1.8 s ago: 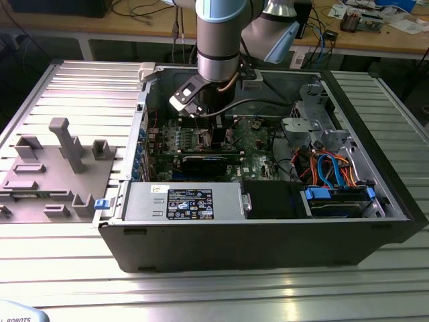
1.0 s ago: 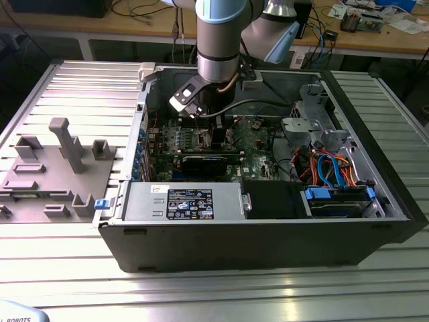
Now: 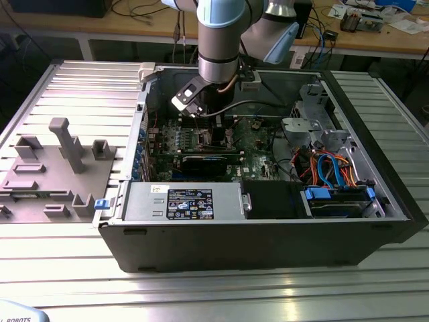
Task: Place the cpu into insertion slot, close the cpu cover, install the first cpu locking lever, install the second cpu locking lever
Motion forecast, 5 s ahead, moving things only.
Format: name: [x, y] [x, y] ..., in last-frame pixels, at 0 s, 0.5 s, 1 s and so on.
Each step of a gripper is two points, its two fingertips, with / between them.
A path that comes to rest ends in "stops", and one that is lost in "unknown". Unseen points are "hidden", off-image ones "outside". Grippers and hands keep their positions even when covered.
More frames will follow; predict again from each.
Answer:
gripper: [215, 145]/[213, 133] [215, 145]/[213, 133] [214, 146]/[213, 134] [215, 146]/[213, 134] [215, 147]/[213, 133] [215, 144]/[213, 130] [215, 143]/[213, 129] [214, 139]/[214, 135] [214, 138]/[214, 138] [215, 136]/[215, 136] [216, 132]/[216, 132]

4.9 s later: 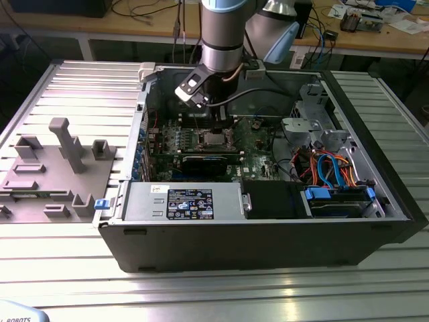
gripper: [216, 133]/[216, 132] [217, 129]/[217, 129] [218, 124]/[218, 124] [218, 120]/[218, 120] [219, 118]/[219, 117] [219, 117]/[219, 117] [221, 117]/[221, 117] [228, 117]/[228, 117] [237, 117]/[237, 117] [244, 118]/[244, 117] [250, 119]/[250, 119]

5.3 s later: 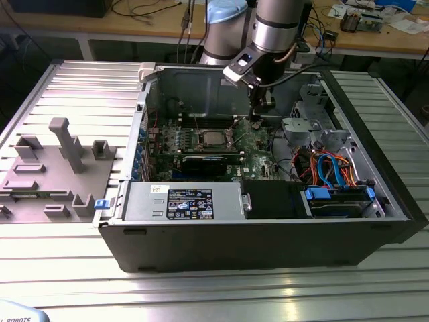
metal CPU socket cover: [237, 131] [237, 131] [236, 131] [231, 130] [223, 134] [215, 137] stops
gripper: [253, 120]/[253, 120] [256, 124]/[256, 124] [254, 125]/[254, 125] [246, 125]/[246, 125] [235, 125]/[235, 124] [223, 126]/[223, 126] [213, 129]/[213, 129] [209, 134]/[208, 133] [208, 138]/[208, 138] [211, 139]/[211, 139] [214, 133]/[214, 133]

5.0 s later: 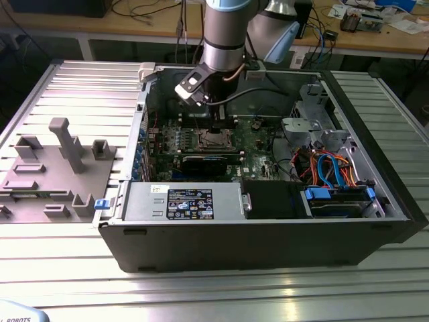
gripper: [214, 133]/[214, 133] [215, 125]/[215, 125] stops

